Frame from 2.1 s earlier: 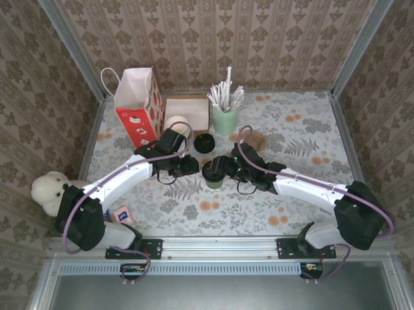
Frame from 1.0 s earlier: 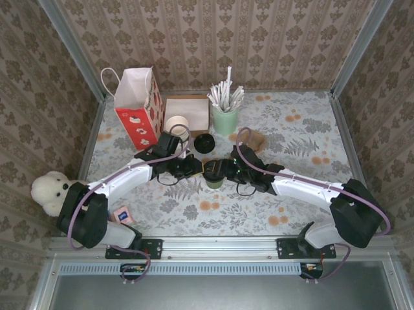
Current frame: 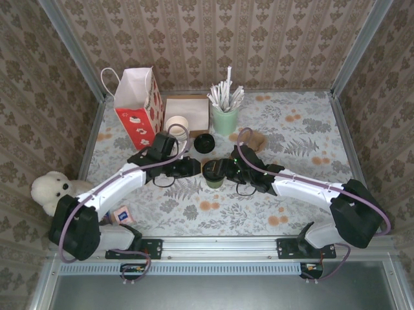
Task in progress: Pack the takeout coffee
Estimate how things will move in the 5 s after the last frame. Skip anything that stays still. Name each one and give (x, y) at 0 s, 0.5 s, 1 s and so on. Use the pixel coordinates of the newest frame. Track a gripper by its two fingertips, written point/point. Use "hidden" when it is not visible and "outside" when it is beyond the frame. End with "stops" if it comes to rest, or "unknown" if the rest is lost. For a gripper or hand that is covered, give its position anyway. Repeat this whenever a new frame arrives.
green coffee cup with black lid: (213, 174) (213, 174) (213, 174) (214, 174) (214, 174) (214, 174) (215, 174) (215, 174) (229, 179) (255, 177) (279, 164)
robot's left gripper: (197, 171)/(202, 170) (194, 168)/(203, 166) (202, 164)/(214, 164) (202, 167)/(210, 168) (201, 166)/(212, 168) (170, 173)/(192, 167) (173, 177)/(194, 170) (178, 178)/(198, 171) (181, 178)/(201, 171) (198, 168)/(218, 165) (212, 167)/(233, 168)
robot's right gripper: (216, 168)/(227, 172) (215, 166)/(231, 169) (220, 173)/(240, 173) (221, 173)/(240, 173) (216, 168)/(235, 169) (208, 167)/(230, 168) (206, 170)/(228, 169) (206, 171)/(227, 170) (217, 178)/(235, 177) (252, 169)/(269, 173) (272, 156)/(289, 163)

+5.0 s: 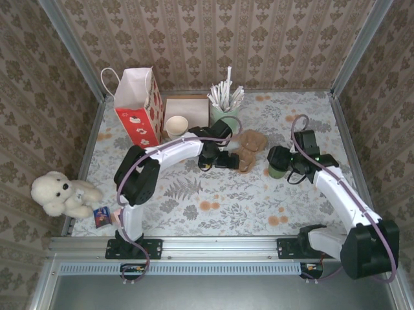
green coffee cup with black lid: (279, 164) (275, 129) (258, 119) (250, 119) stops
brown cardboard cup carrier: (248, 150) (246, 150) (253, 170) stops
robot's left gripper: (212, 167)/(233, 168) (205, 169)/(227, 171) (187, 167)/(209, 167) (184, 162)/(207, 162) (184, 162)/(207, 161) (182, 163)/(205, 162) (172, 153)/(195, 150) (122, 135)/(142, 118) (115, 128)/(124, 104) (126, 127)/(132, 108) (127, 118)/(127, 116)
robot's right gripper: (272, 156)/(289, 163) (268, 121)/(285, 127) (251, 112)/(268, 116) (241, 113)/(257, 116) (239, 113)/(257, 116) (240, 112)/(259, 116) (251, 114)/(272, 120) (262, 140)/(283, 147) (267, 138)/(287, 146) (264, 140)/(284, 146) (258, 144)/(278, 148)

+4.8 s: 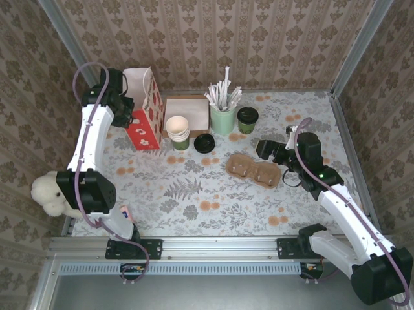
red and white paper bag: (139, 108) (135, 112) (130, 131) (131, 147) (153, 161) (189, 165) (201, 166) stops
robot's left gripper: (126, 122)/(128, 112) (121, 119)/(121, 119) (111, 136)/(111, 136) (103, 152)/(103, 152) (119, 151)/(119, 151) (155, 156)/(156, 155) (168, 160)/(181, 151) (157, 152)/(176, 144) (119, 175)/(139, 159) (129, 198)/(148, 181) (143, 193)/(162, 178)
robot's right gripper: (259, 144)/(279, 148) (260, 143)/(280, 147) (260, 144)/(281, 149) (258, 142)/(278, 149) (260, 146)/(280, 156) (251, 160)/(271, 170) (247, 165)/(267, 173) (244, 165)/(263, 171) (246, 167)/(264, 173) (248, 167)/(264, 173) (249, 168)/(262, 172)

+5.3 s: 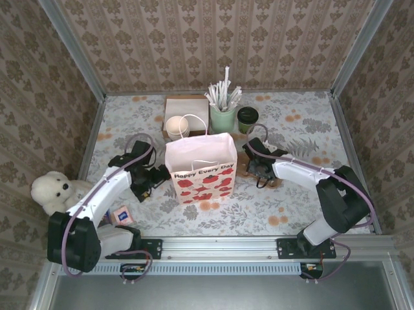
brown cardboard cup carrier: (256, 170) (256, 170) (257, 170) (257, 170) (274, 157) (283, 137) (273, 125) (257, 120) (250, 122) (243, 125) (240, 128)
red and white paper bag: (202, 167) (206, 166) (207, 166) (208, 165) (213, 167) (221, 166) (225, 165) stops
robot's left gripper: (149, 195)/(168, 180) (153, 196)/(172, 182) (154, 196)/(173, 182) (155, 197)/(175, 183) (158, 196)/(178, 183) (168, 189)/(189, 178) (147, 172)/(168, 161) (159, 119)/(177, 114) (199, 113)/(211, 122) (207, 113)/(214, 126) (210, 112)/(214, 126)
robot's right gripper: (254, 167)/(266, 171) (252, 167)/(266, 172) (252, 168)/(264, 173) (256, 168)/(263, 170) (270, 159)/(275, 161) (284, 135)/(289, 137) (277, 123)/(282, 125) (254, 118)/(258, 118) (244, 121)/(248, 121) (237, 127)/(241, 128) (235, 127)/(239, 128)

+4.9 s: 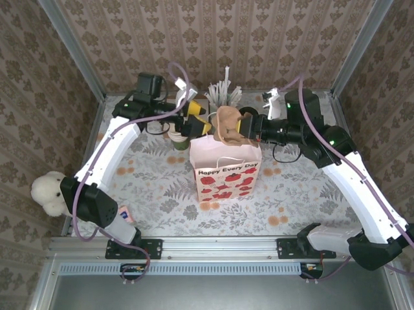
brown cardboard cup carrier: (242, 127) (234, 135) (232, 147) (229, 156) (225, 159) (223, 160) stops
robot's left gripper: (205, 113)/(210, 127) (218, 117)/(218, 119) (217, 114)/(217, 114) (216, 115)/(216, 115) (216, 112)/(216, 112) (209, 109)/(217, 115) (206, 143)/(210, 167) (228, 159)/(229, 167) (228, 178)/(228, 181) (228, 185)/(227, 190) (229, 184)/(227, 189)
robot's right gripper: (237, 127)/(240, 128) (231, 134)/(235, 135) (231, 148)/(235, 149) (229, 155)/(234, 155) (226, 158)/(231, 158) (226, 162)/(231, 162) (225, 160)/(230, 160) (225, 160)/(231, 160) (223, 160)/(229, 159) stops

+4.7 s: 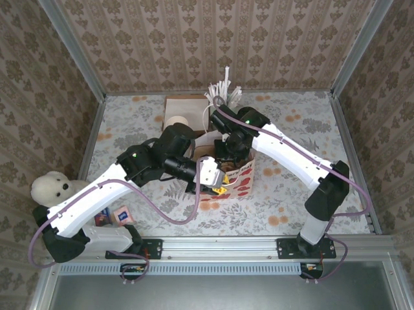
brown cardboard cup carrier: (220, 160) (221, 163) (220, 165) (219, 166) (219, 167) (219, 170) (219, 172) hidden hidden hidden hidden
robot's left gripper: (228, 185)/(226, 191) (228, 181)/(226, 187) (214, 152)/(214, 185) (178, 109)/(197, 122) (199, 113)/(205, 116) (201, 113)/(201, 113) stops
robot's right gripper: (220, 160)/(226, 160) (222, 164)/(228, 164) (220, 166)/(225, 165) (218, 166)/(223, 165) (218, 166)/(223, 165) (219, 169)/(224, 168) (220, 175)/(226, 174) (213, 175)/(229, 173) (210, 172)/(222, 167) (210, 182)/(211, 182) (209, 182)/(211, 180)

